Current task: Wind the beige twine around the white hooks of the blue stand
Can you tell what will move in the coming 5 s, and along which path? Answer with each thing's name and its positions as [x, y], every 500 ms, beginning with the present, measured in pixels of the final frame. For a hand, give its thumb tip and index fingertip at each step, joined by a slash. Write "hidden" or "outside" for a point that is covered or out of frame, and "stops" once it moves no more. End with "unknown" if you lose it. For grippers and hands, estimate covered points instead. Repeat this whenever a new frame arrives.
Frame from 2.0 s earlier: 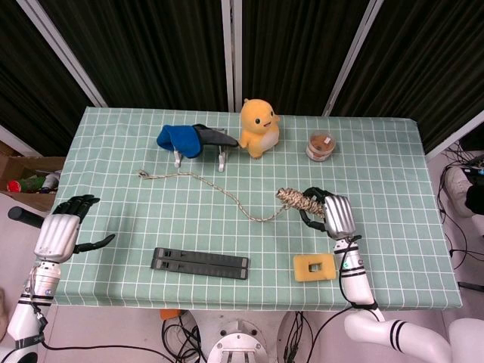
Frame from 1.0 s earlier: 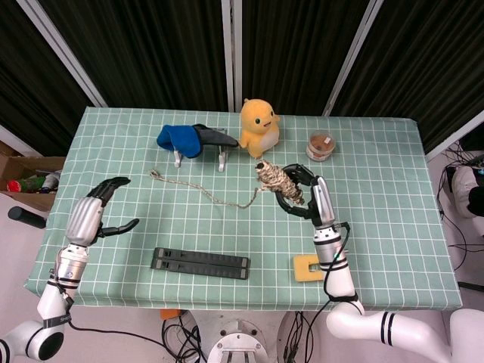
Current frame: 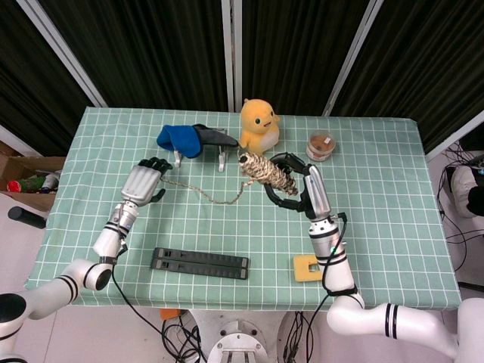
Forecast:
beige twine bundle: [265, 173] [269, 174] [269, 174] [274, 174] [282, 160] [275, 133] [243, 142] [223, 176] [229, 198] [274, 189] [306, 161]
left robot hand: [164, 190]/[172, 167] [163, 187]/[169, 172] [161, 185]/[164, 178] [160, 185]/[161, 180] [165, 187]/[165, 183] [181, 199]/[181, 193] [198, 192]/[198, 185] [201, 157]/[201, 149] [187, 128]/[187, 120] [172, 146]/[170, 138] [156, 166]/[155, 160]
right robot hand: [267, 185]/[270, 161] [270, 185]/[274, 162] [271, 186]/[274, 162] [274, 186]/[278, 162] [281, 171]/[286, 148] [274, 145]/[279, 123] [244, 154]/[245, 130] [226, 189]/[223, 163] [232, 210]/[233, 183] [273, 201]/[278, 177] [302, 180]/[312, 152]

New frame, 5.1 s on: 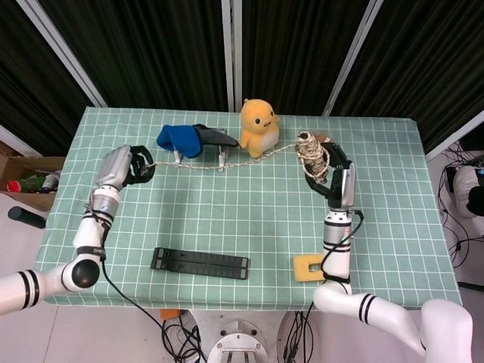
beige twine bundle: [312, 155] [298, 135] [251, 154] [229, 194] [231, 213] [253, 205] [281, 191] [292, 171] [270, 153] [240, 156] [218, 165]
left robot hand: [153, 169]/[152, 163] [166, 195]/[167, 189] [222, 195]/[223, 187] [273, 170]/[275, 161] [225, 127]/[224, 119] [177, 132]/[175, 125] [154, 140]/[153, 134] [160, 154]/[158, 147] [184, 174]/[183, 167] [223, 193]/[223, 185] [246, 190]/[246, 182]
right robot hand: [307, 175]/[318, 147] [294, 152]/[304, 127] [253, 171]/[255, 144] [220, 203]/[225, 184] [235, 225]/[234, 198] [258, 222]/[257, 189] [281, 206]/[285, 177] [290, 185]/[299, 159] [270, 165]/[277, 144] [242, 170]/[245, 146] [225, 186]/[225, 157]

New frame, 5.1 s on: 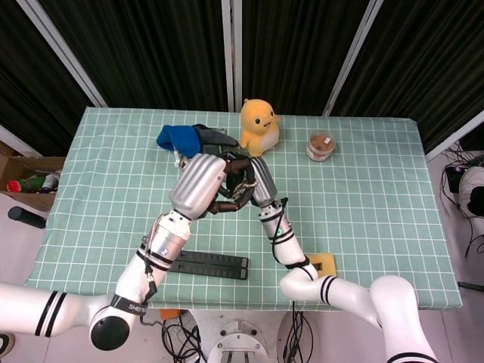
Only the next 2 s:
beige twine bundle: [213, 167] [213, 186] [218, 203] [223, 204] [225, 200]
left robot hand: [250, 190]/[251, 181] [247, 175]/[247, 167] [227, 148]/[226, 141] [205, 140]/[203, 133] [191, 132]/[189, 125]
right robot hand: [222, 190]/[221, 159] [213, 196]/[216, 173] [222, 214]/[221, 190] [227, 216]/[227, 191] [229, 213]/[229, 188]

